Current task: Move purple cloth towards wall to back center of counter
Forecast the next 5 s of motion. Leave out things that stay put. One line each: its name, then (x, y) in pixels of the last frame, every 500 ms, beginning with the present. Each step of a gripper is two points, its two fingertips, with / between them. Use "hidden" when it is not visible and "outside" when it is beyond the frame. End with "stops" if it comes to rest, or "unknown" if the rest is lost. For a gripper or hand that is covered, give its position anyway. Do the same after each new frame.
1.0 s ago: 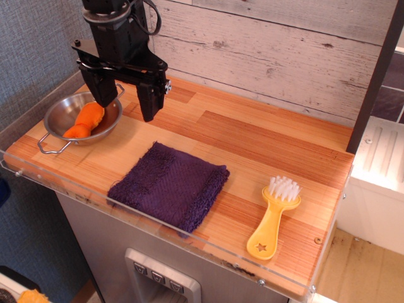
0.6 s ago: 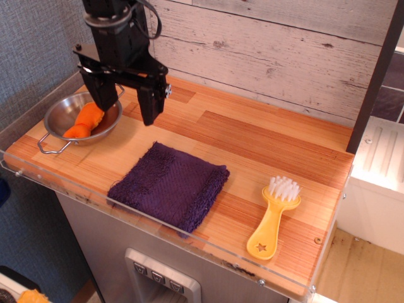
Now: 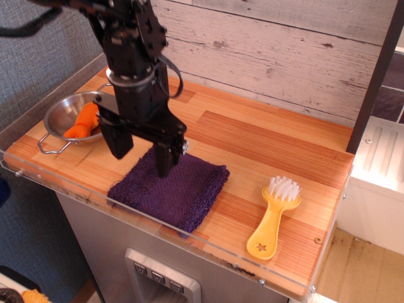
purple cloth: (169, 186) (170, 186) (171, 187) (172, 178) (184, 155) (212, 126) (227, 114) stops
black robot gripper: (120, 158)/(163, 176) (138, 179)/(179, 198) (148, 184)/(187, 205) (150, 176)/(188, 195) (162, 155)/(199, 172) (192, 126)/(227, 142) (209, 112)/(243, 127) (210, 111)/(244, 125) (213, 89)/(249, 102) (193, 87)/(233, 100) (147, 117)/(190, 133)

